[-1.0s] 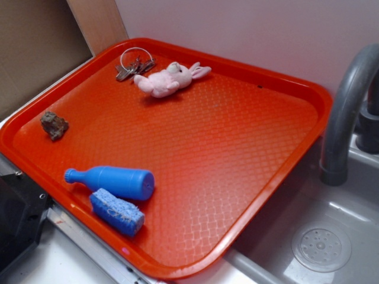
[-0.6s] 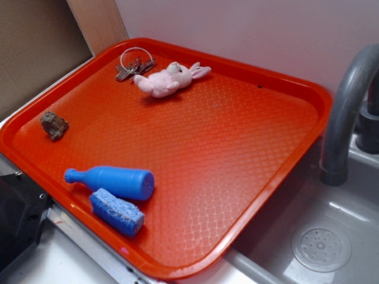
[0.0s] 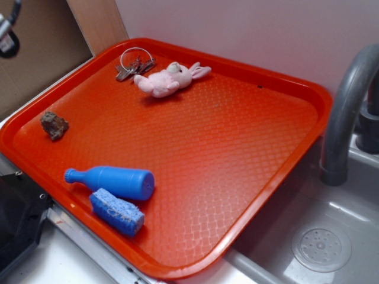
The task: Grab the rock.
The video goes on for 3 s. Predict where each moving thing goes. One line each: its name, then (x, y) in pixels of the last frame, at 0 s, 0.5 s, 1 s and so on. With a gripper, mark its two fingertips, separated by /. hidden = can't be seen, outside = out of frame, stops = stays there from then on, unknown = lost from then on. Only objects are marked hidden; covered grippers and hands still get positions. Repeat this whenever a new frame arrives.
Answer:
brown rock: (54, 125) (54, 125) (54, 125) (54, 125) (53, 125) (51, 123) (48, 121)
robot's right gripper: outside/(16, 36) (17, 61)/(43, 67) (37, 78)/(60, 85) (44, 92)/(69, 103) (52, 104)/(76, 117) (54, 111)/(77, 124) (56, 112)/(75, 123)

